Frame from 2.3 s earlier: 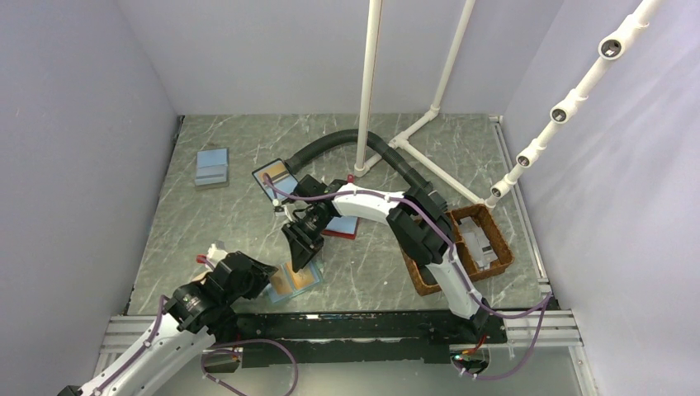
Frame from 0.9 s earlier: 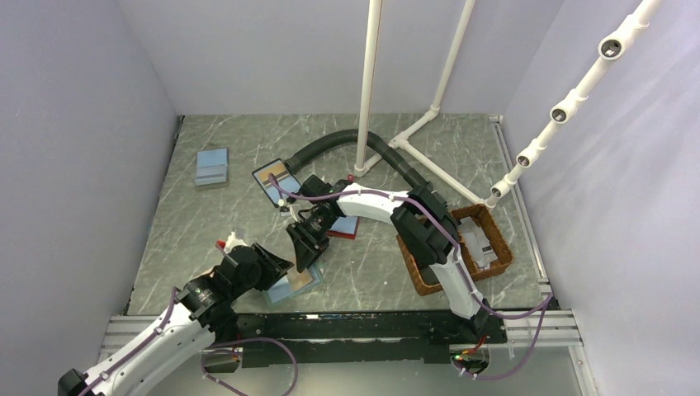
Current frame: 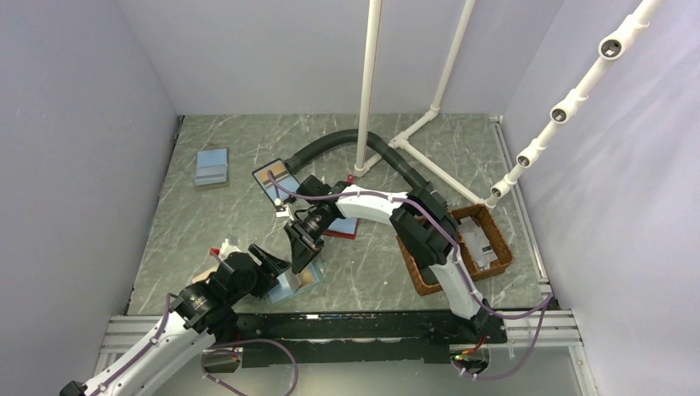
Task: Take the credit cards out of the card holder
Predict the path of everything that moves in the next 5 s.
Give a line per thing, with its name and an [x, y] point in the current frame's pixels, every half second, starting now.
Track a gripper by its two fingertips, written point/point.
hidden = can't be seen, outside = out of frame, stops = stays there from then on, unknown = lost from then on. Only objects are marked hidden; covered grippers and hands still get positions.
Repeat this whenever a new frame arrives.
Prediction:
pale green card holder: [293, 280] [293, 280] [293, 280] [293, 279] [291, 278] [291, 274] [290, 273] [287, 273] [286, 263] [297, 245] [304, 234]
orange credit card with black stripe: [304, 276] [303, 276] [302, 277] [301, 276] [297, 274] [293, 271] [291, 270] [288, 269] [288, 260] [296, 243] [302, 233]
robot's left gripper: [277, 279]/[289, 263] [278, 278]/[285, 267] [276, 278]/[282, 269] [277, 278]/[283, 268] [274, 281]/[282, 268] [275, 276]/[275, 276] [273, 278]/[277, 275] [273, 279]/[275, 277] [277, 263]/[277, 263] [297, 244]/[297, 244] [301, 237]/[301, 237]
robot's right gripper: [293, 273]/[296, 272] [289, 280]/[291, 279] [292, 279]/[297, 276] [286, 289]/[294, 281] [293, 278]/[299, 273] [298, 267]/[306, 259] [300, 251]/[306, 243] [295, 273]/[301, 268] [299, 256]/[303, 254] [304, 241]/[307, 240] [307, 239]/[311, 237]

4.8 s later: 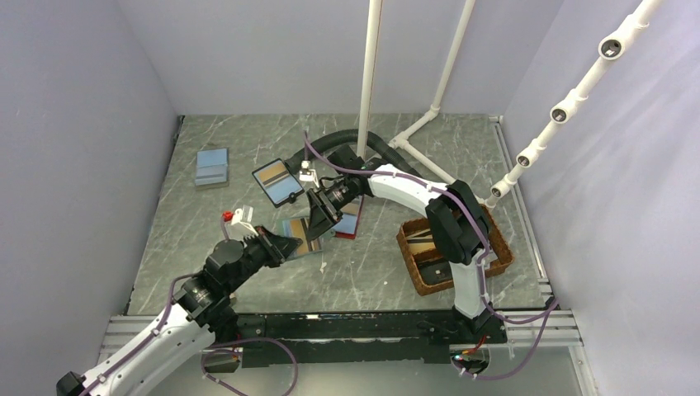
pale green card holder: [302, 236] [309, 230] [294, 241] [281, 253] [276, 266] [274, 263] [275, 257] [273, 247] [261, 217] [224, 167] [244, 198]
orange credit card with black stripe: [301, 235] [305, 229] [305, 228] [312, 229] [350, 231] [417, 228] [436, 229] [434, 236] stops
robot's left gripper: [300, 239]/[300, 239] [301, 234]/[301, 234] [292, 237]/[292, 237] [284, 242]/[284, 242] [274, 259]/[274, 259] [271, 255]/[271, 255] [274, 248]/[274, 248] [274, 238]/[274, 238] [264, 208]/[264, 208] [230, 151]/[230, 151] [235, 200]/[241, 191]
robot's right gripper: [307, 240]/[311, 238] [310, 240]/[310, 240] [305, 242]/[305, 242] [314, 237]/[314, 237] [362, 232]/[362, 232] [429, 230]/[429, 230] [451, 229]/[451, 229] [447, 224]/[447, 220] [417, 210]/[418, 207] [410, 218]/[411, 215] [408, 225]/[409, 222]

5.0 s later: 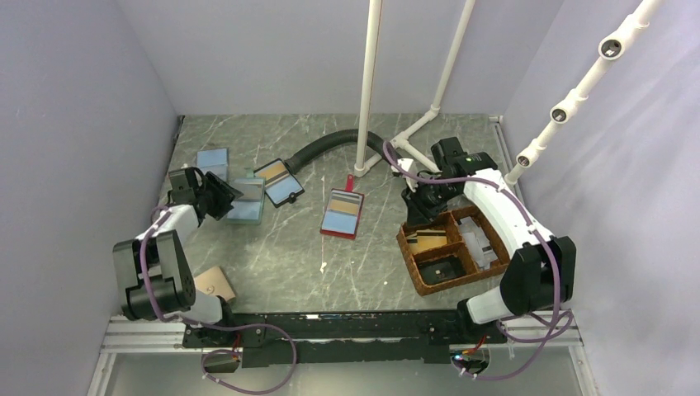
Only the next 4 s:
robot's left gripper: [232, 205]/[241, 193] [217, 203]/[239, 181] [216, 211]/[243, 194] [224, 210]/[250, 194] [231, 213]/[256, 198] [236, 213]/[259, 199] [238, 210]/[261, 196] stops
robot's right gripper: [408, 225]/[409, 222] [413, 218]/[423, 200] [439, 198]/[464, 185] [450, 191]/[479, 182] [449, 192]/[476, 186] stops

